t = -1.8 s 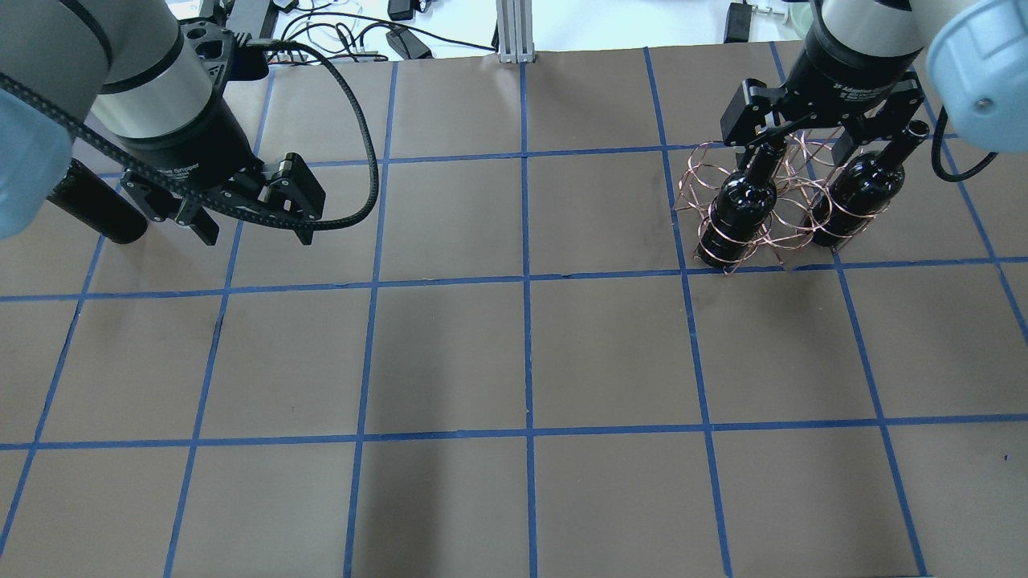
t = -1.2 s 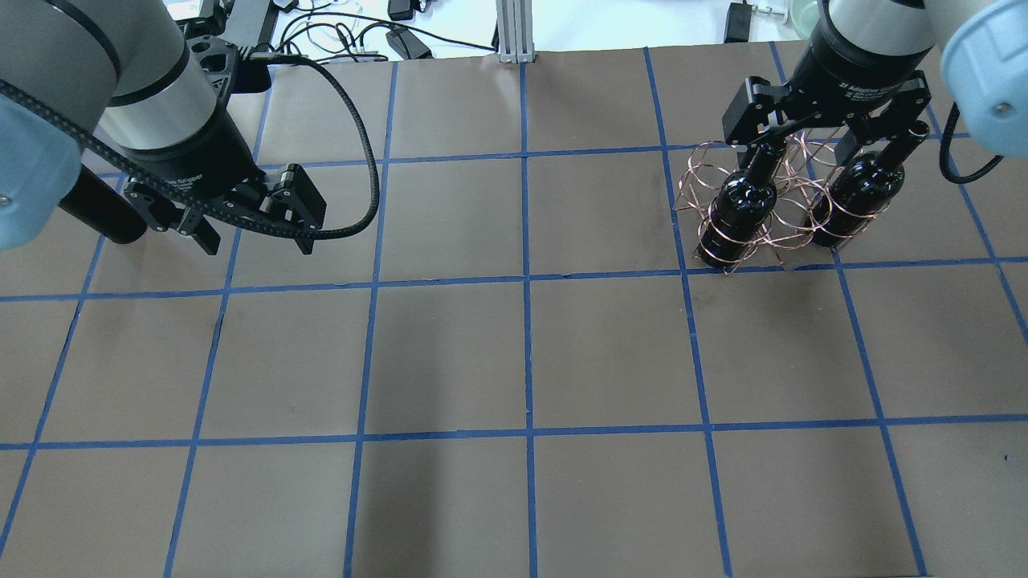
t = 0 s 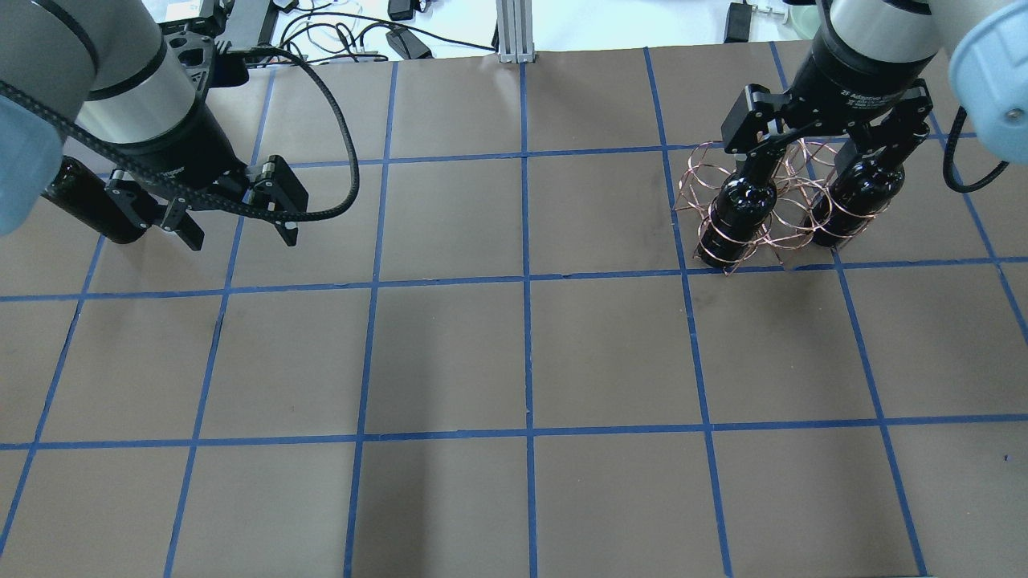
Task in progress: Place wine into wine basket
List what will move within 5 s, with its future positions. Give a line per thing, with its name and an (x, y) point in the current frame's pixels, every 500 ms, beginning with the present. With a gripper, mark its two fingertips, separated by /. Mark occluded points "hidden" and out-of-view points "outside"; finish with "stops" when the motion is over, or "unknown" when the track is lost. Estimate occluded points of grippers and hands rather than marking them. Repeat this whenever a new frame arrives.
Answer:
dark wine bottle: (84, 194) (84, 194) (84, 194) (84, 194) (84, 194) (84, 194) (83, 194) (82, 195) (81, 196) (113, 187) (161, 174)
robot's left gripper: (202, 243)/(288, 240) (102, 204)/(185, 201) outside/(44, 160) outside outside/(5, 146) outside/(33, 141) outside/(44, 143) outside/(45, 146) (16, 150)/(38, 152) (13, 148)/(35, 149) (66, 123)/(89, 124)

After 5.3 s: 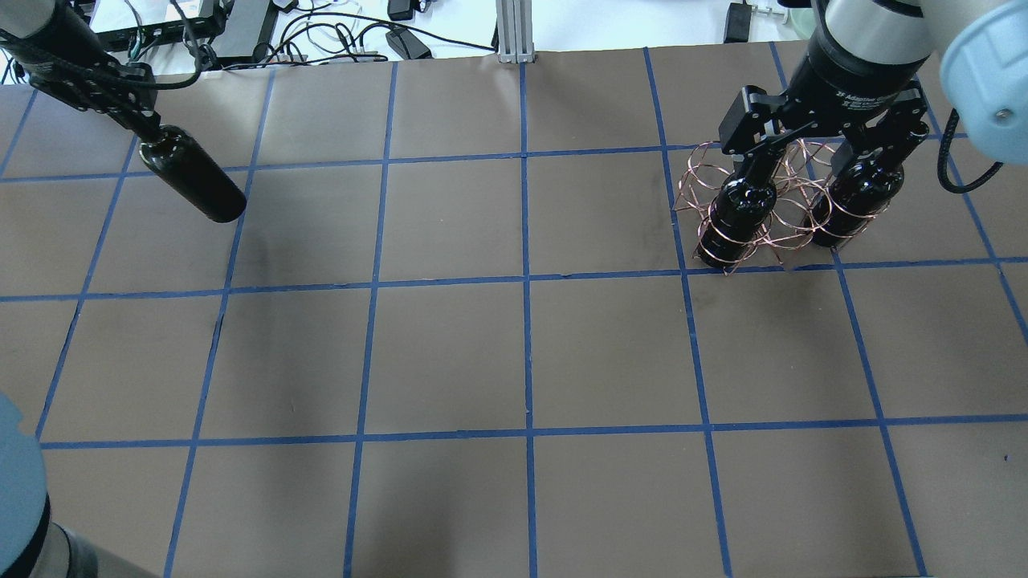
dark wine bottle: (188, 167) (287, 205) (338, 260) (354, 286) (368, 309) (370, 316) stops
robot's left gripper: (133, 121)/(156, 121) (244, 161)/(268, 160) (298, 218)/(322, 218) (336, 258)/(361, 258) (332, 264)/(357, 265) (334, 271)/(359, 271) (326, 267)/(368, 267) (243, 201)/(321, 193) (119, 159)/(202, 145) (19, 190)/(109, 184) outside/(84, 193)
robot's right gripper: (742, 170)/(833, 169) (742, 169)/(833, 168) (742, 170)/(832, 169) (741, 173)/(831, 172) (741, 174)/(831, 173) (741, 174)/(831, 172) (741, 173)/(831, 172) (739, 174)/(830, 173) (672, 181)/(762, 185) (511, 217)/(598, 226) (380, 249)/(463, 262)

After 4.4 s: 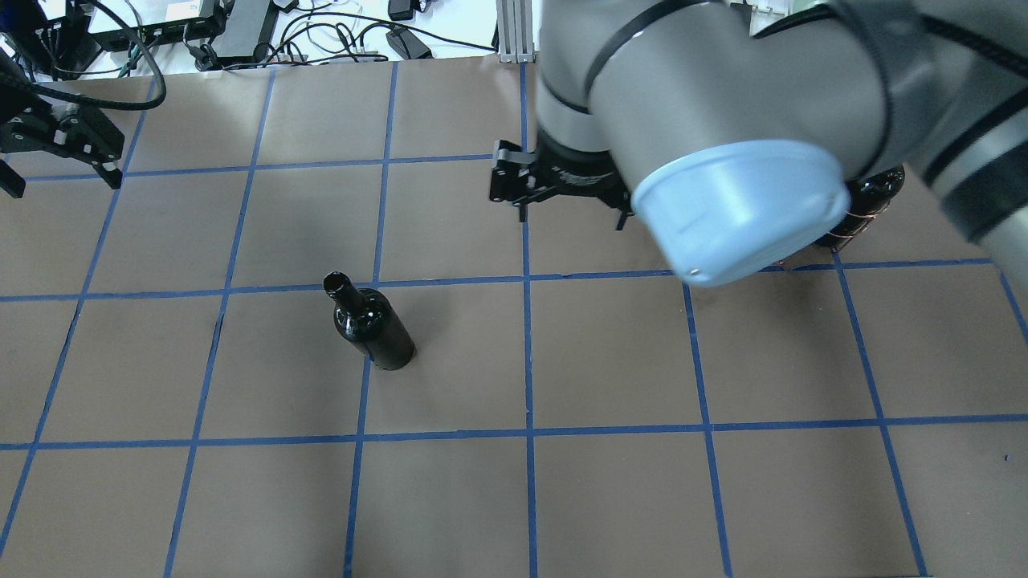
dark wine bottle: (371, 323) (371, 323) (371, 323) hidden hidden hidden hidden hidden hidden (586, 238) (670, 230)
robot's left gripper: (27, 188)/(116, 180) outside/(85, 193) outside/(79, 195) outside/(78, 199) outside/(77, 204) outside/(76, 205) outside/(77, 209) outside/(79, 212) outside/(83, 211) (62, 201)/(150, 193) (126, 181)/(212, 175)
robot's right gripper: (532, 213)/(619, 221) (391, 247)/(474, 259) (328, 275)/(410, 289) (313, 295)/(392, 315) (309, 291)/(381, 310) (324, 292)/(386, 304) (337, 296)/(376, 303) (341, 295)/(367, 300) (355, 270)/(382, 274) (481, 225)/(511, 227) (666, 170)/(701, 168)

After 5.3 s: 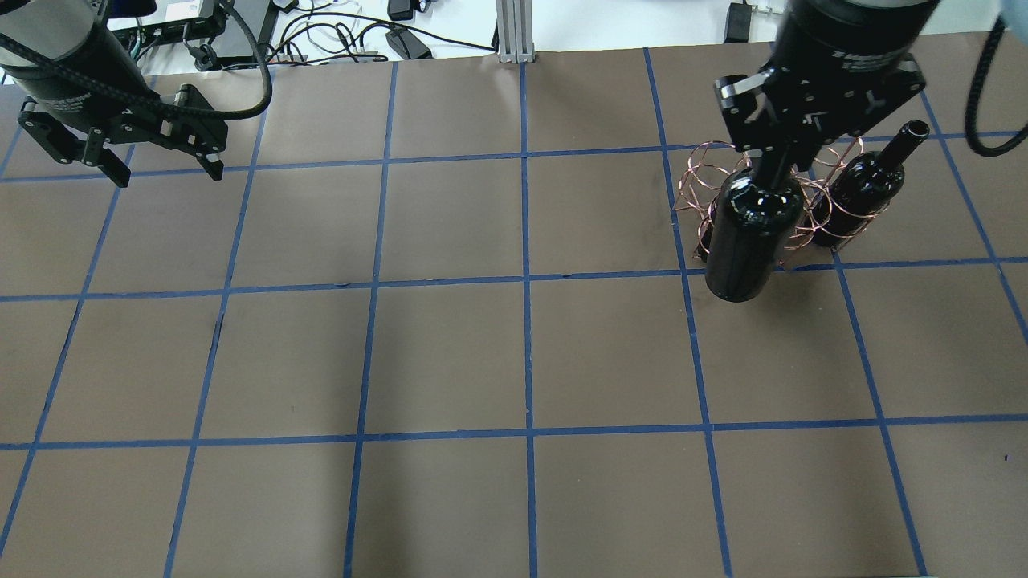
dark wine bottle: (753, 223) (825, 214) (881, 190) (860, 134) (850, 117) (845, 121) (842, 133) (841, 136) (835, 134) (834, 140) (834, 145)
robot's left gripper: (130, 180)/(217, 174) (159, 191)/(244, 187) (177, 200)/(262, 196) (179, 202)/(264, 197) stops
robot's right gripper: (754, 167)/(791, 163) (857, 177)/(896, 168) (917, 128)/(954, 120) (893, 68)/(926, 60) (881, 50)/(911, 41) (876, 63)/(905, 53) (873, 83)/(900, 72) (871, 81)/(898, 70) (867, 82)/(893, 72) (864, 94)/(888, 84) (867, 95)/(891, 84)

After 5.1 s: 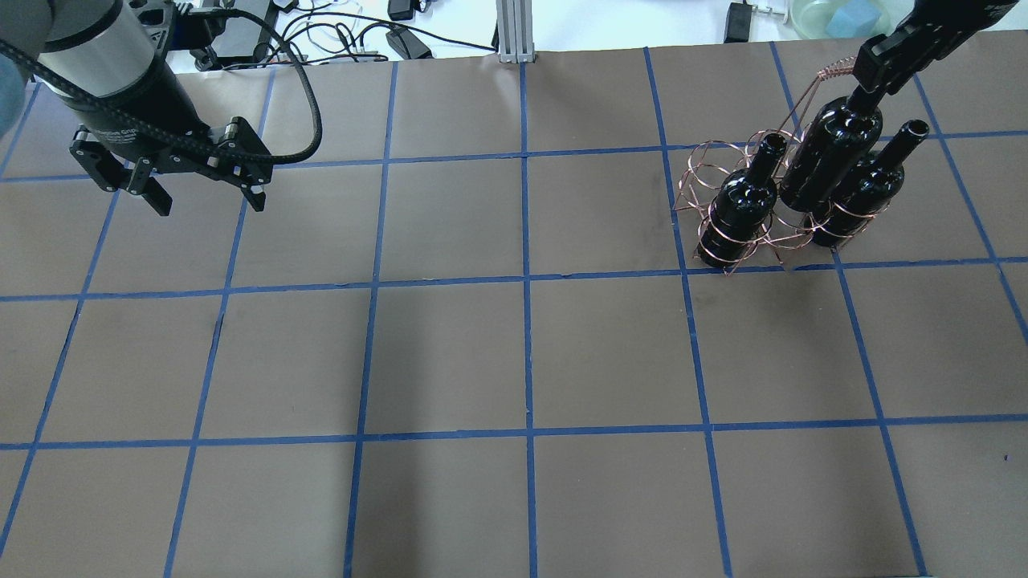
dark wine bottle: (834, 146) (828, 154) (823, 162) (817, 169) (812, 178) (810, 188) (807, 197) stops
robot's left gripper: (172, 209)/(258, 205) (169, 210)/(256, 207) (169, 211)/(255, 207) (169, 211)/(256, 207) (179, 211)/(264, 206) (199, 198)/(281, 196) stops
robot's right gripper: (866, 96)/(890, 85) (856, 106)/(879, 95) (850, 111)/(873, 101) (836, 118)/(858, 108) (828, 127)/(849, 117) (831, 142)/(851, 132) (831, 151)/(853, 141) (836, 137)/(899, 111) (852, 135)/(932, 110) (787, 163)/(887, 141) (701, 213)/(804, 195)

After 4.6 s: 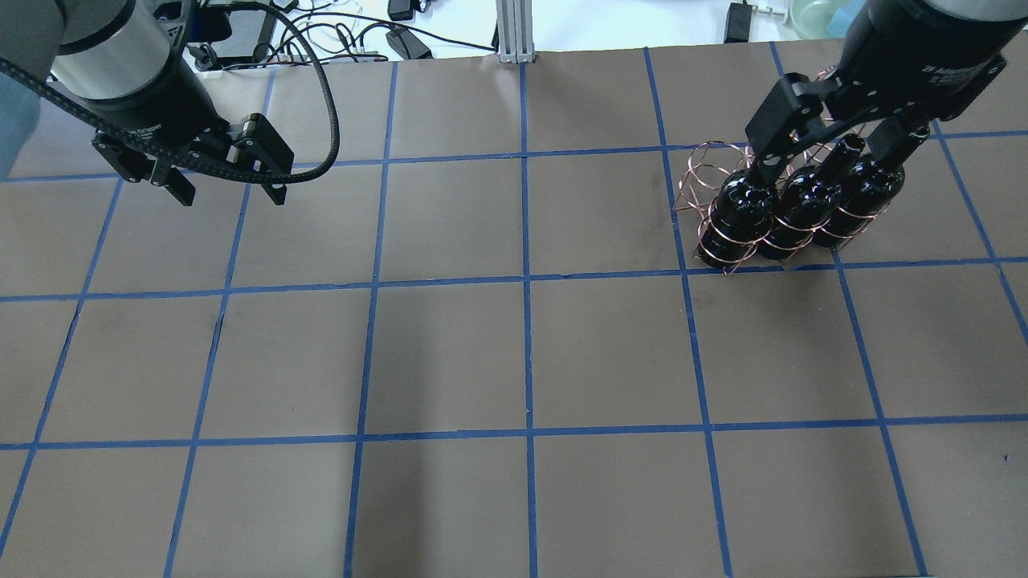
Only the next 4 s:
robot's right gripper: (772, 171)/(874, 150) (695, 218)/(797, 198) (698, 164)/(794, 147) stops

